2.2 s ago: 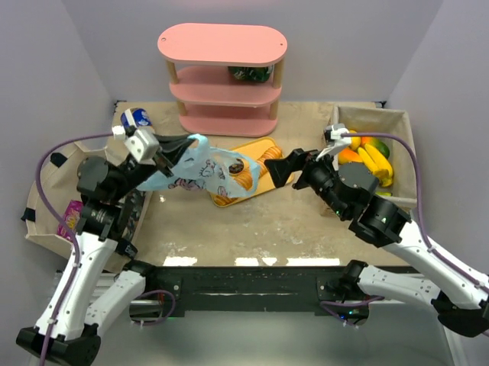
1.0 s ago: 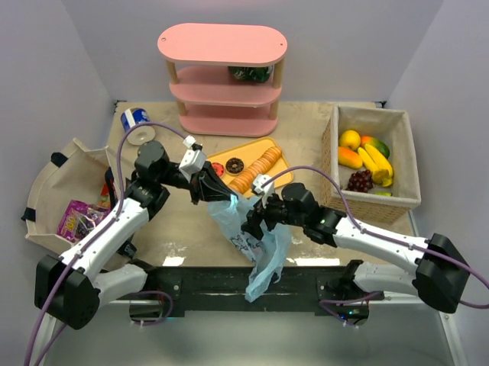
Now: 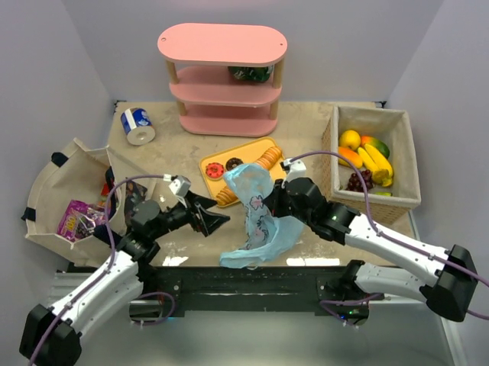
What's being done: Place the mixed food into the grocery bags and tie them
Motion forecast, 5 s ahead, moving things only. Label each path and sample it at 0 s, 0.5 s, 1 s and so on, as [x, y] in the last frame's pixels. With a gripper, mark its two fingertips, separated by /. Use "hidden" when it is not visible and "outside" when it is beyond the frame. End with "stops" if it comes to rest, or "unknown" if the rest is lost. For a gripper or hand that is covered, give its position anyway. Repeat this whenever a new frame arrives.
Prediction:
light blue plastic bag: [262, 219] [261, 216] [263, 221] [264, 226] [261, 222] [258, 221] [258, 227] [256, 226] [261, 229] [268, 230] [274, 227]
robot's left gripper: [216, 202]/[229, 216] [242, 217]/[251, 234] [255, 216]/[261, 225] [256, 218]/[256, 218] [225, 210]/[238, 217] [220, 179]/[237, 203] [214, 179]/[230, 202] [219, 194]/[229, 212] [227, 206]/[227, 206] [237, 203]/[237, 203] [242, 208]/[242, 208]
robot's right gripper: [265, 200]/[265, 200] [267, 198]/[267, 198] [264, 200]/[272, 199] [272, 212]/[277, 211] [287, 210]/[288, 210] [272, 210]/[272, 210] [267, 213]/[267, 213] [266, 210]/[266, 210] [255, 181]/[281, 169] [325, 123]/[350, 130] [345, 153]/[369, 155]

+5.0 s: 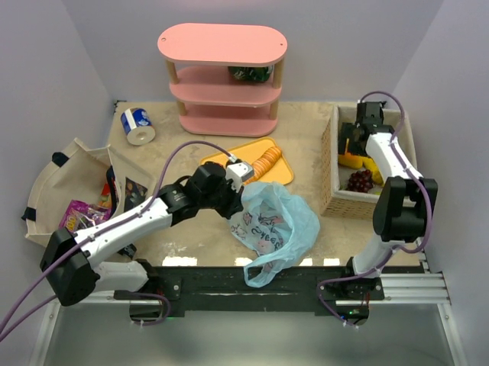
light blue plastic bag: [274, 227] [274, 226] [277, 227] [278, 227] [279, 229] stops
orange mango: [349, 158] [349, 156] hidden [313, 115] [270, 202] [279, 214] [283, 217] stops
robot's left gripper: [242, 208]/[242, 208] [243, 209]/[243, 209] [245, 211]/[245, 211] [246, 210]/[246, 210] [247, 208]/[247, 208] [247, 210]/[247, 210] [247, 211]/[247, 211] [247, 212]/[247, 212] [245, 220]/[245, 220] stops
robot's right gripper: [345, 153]/[369, 155] [340, 160]/[357, 155] [342, 159]/[352, 156] [317, 134]/[331, 129] [276, 222]/[285, 215] [282, 228]/[296, 224] [270, 212]/[292, 202] [335, 143]/[363, 148] [351, 159]/[376, 153] [362, 156]/[386, 147] [367, 158]/[385, 153]

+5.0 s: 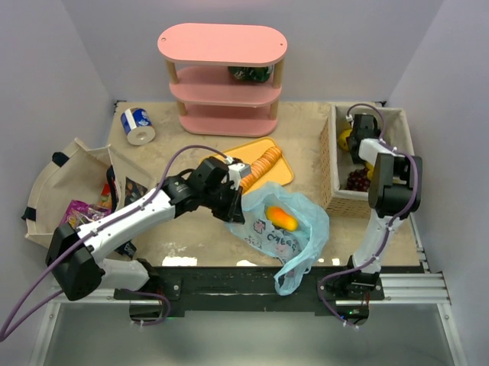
orange mango: [281, 218] [281, 218] [281, 218] [281, 218] [277, 221] [273, 226] stops
yellow banana bunch: [374, 164] [374, 140] [281, 194] [281, 225] [286, 219] [286, 217] [286, 214] stops
robot's left gripper: [244, 221]/[244, 221] [247, 216]/[247, 216] [249, 206]/[249, 206] [252, 204]/[252, 204] [252, 202]/[252, 202] [249, 194]/[249, 194] [239, 186]/[255, 190] [204, 135]/[230, 142] [208, 154]/[225, 159] [210, 160]/[227, 166] [210, 163]/[226, 168]
robot's right gripper: [367, 159]/[384, 153] [359, 110]/[383, 106] [255, 191]/[269, 180] [252, 216]/[265, 204] [270, 204]/[288, 193] [268, 210]/[290, 196] [256, 187]/[281, 172] [272, 162]/[300, 154] [277, 161]/[304, 157] [282, 164]/[310, 162] [283, 166]/[311, 165]

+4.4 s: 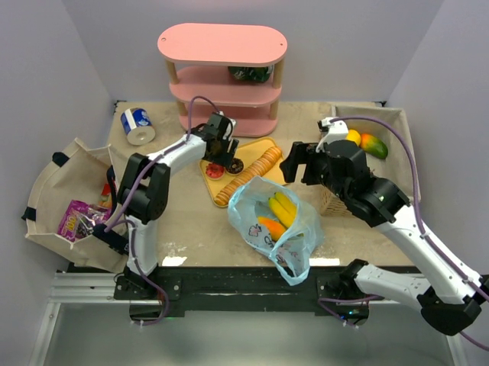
light blue plastic bag: [277, 224] [277, 224] [277, 224] [277, 224] [277, 224] [277, 224] [273, 230] [270, 232] stops
red frosted donut: [215, 170] [215, 171] [215, 171] [214, 170] [212, 170] [241, 132] [265, 197] [254, 222] stops
robot's left gripper: [210, 159]/[227, 165] [211, 163]/[226, 168] [208, 164]/[226, 170] [208, 163]/[227, 169] [211, 167]/[219, 170] [237, 132]/[245, 138] [258, 193]/[269, 208] [239, 133]/[260, 146] [223, 160]/[243, 164] [227, 159]/[243, 164] [230, 144]/[239, 148]

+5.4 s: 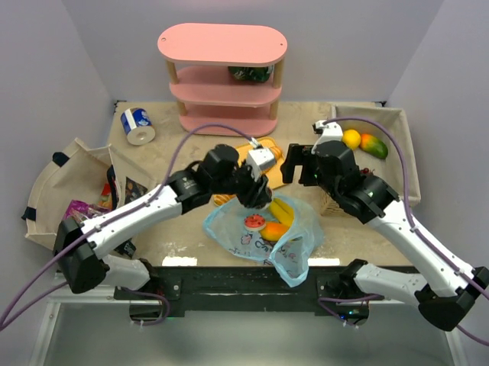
light blue plastic bag: [269, 232] [267, 235] [265, 234] [264, 234] [265, 231] [271, 234] [281, 256] [285, 254] [286, 251] [284, 232] [281, 207]
yellow banana bunch: [283, 216] [283, 217] [283, 217] [282, 217] [282, 217] hidden hidden hidden hidden hidden [273, 215]
chocolate donut: [260, 200] [266, 223] [264, 218] [262, 214] [262, 214] [261, 226] [259, 263] [260, 270] [261, 270] hidden hidden
robot's left gripper: [265, 190]/[271, 198] [262, 200]/[276, 218] [226, 194]/[249, 207] [197, 229]/[222, 238] [200, 237]/[211, 240] [238, 173]/[238, 173] [219, 175]/[243, 187] [216, 233]/[236, 238] [227, 252]/[245, 252] [237, 263]/[257, 263] [238, 246]/[258, 248]
robot's right gripper: [283, 166]/[311, 165] [278, 190]/[304, 182] [277, 238]/[292, 226] [272, 255]/[287, 245] [259, 277]/[274, 266] [279, 175]/[279, 175] [292, 174]/[292, 174] [282, 161]/[282, 161] [272, 163]/[272, 163] [269, 140]/[270, 140] [275, 111]/[275, 111]

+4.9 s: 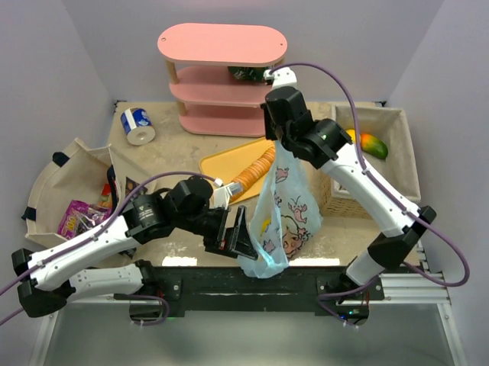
light blue plastic bag: [282, 214] [280, 198] [280, 197] [283, 202] [283, 198] [283, 198] [284, 210] [286, 216] [283, 211] [280, 207] [280, 207]
orange mango: hidden hidden hidden [280, 207] hidden hidden [280, 217] [282, 218] hidden hidden hidden
yellow banana bunch: [274, 222] [273, 200] [276, 192] [280, 194] hidden hidden [282, 204] [288, 211] hidden hidden hidden
robot's left gripper: [238, 255]/[257, 255] [226, 175]/[252, 178] [200, 135]/[225, 135] [206, 136]/[230, 138] [207, 137]/[231, 141] [207, 134]/[232, 139] [207, 131]/[231, 137] [221, 135]/[238, 149] [237, 154]/[245, 171] [251, 159]/[263, 169] [260, 161]/[260, 161]
robot's right gripper: [272, 120]/[273, 120] [268, 109]/[298, 101] [260, 170]/[276, 151] [260, 184]/[277, 169] [246, 235]/[264, 228] [241, 231]/[258, 229] [247, 222]/[247, 222] [255, 170]/[256, 170] [253, 148]/[253, 148] [250, 144]/[250, 144] [252, 138]/[263, 140]

